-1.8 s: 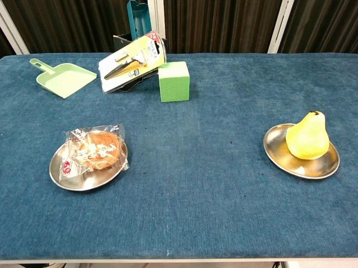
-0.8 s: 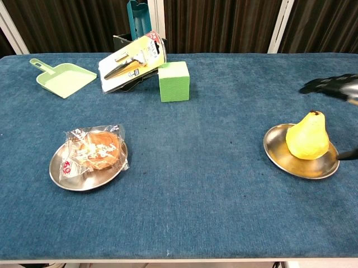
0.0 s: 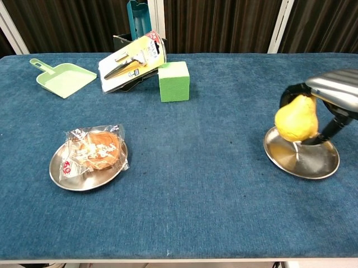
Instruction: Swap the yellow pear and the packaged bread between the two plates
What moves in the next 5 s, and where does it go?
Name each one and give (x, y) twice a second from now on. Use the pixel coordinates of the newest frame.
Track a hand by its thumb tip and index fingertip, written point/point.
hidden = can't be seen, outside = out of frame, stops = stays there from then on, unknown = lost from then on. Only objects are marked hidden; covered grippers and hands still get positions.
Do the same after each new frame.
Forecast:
yellow pear: (296, 119) (236, 118) (190, 118) (193, 118) stops
packaged bread: (95, 151) (95, 151) (95, 151) (95, 151) (95, 151) (94, 146) (142, 133) (189, 151) (223, 171) (218, 169) (215, 165)
left robot hand: outside outside outside outside (46, 189)/(70, 107) (87, 164)/(97, 120) (135, 149)/(143, 109) (185, 173)/(201, 112) (222, 186)/(242, 104) (215, 132)/(223, 57) (209, 144)/(214, 91)
right robot hand: (302, 143)/(281, 108) (243, 141)/(218, 96) (204, 137)/(176, 82) (235, 130)/(212, 64) outside outside outside outside outside outside outside

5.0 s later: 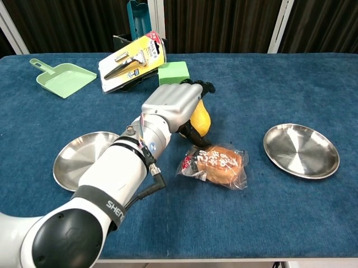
yellow pear: (194, 116) (187, 108) (103, 108) (92, 139) (91, 151) stops
packaged bread: (215, 165) (220, 167) (220, 167) (220, 167) (220, 167) (220, 167) (220, 167) (232, 170) (307, 116) (300, 137) (300, 137)
left robot hand: (209, 144)/(214, 91) (205, 123)/(202, 97) (122, 129)/(122, 101) (110, 159)/(113, 132) (102, 175)/(119, 128) (28, 155)/(55, 78) outside outside outside outside outside
right robot hand: outside outside outside outside outside (357, 145)/(345, 82) (235, 193)/(195, 122) (213, 179)/(204, 158) (279, 120)/(277, 103) (292, 147)/(258, 100) outside

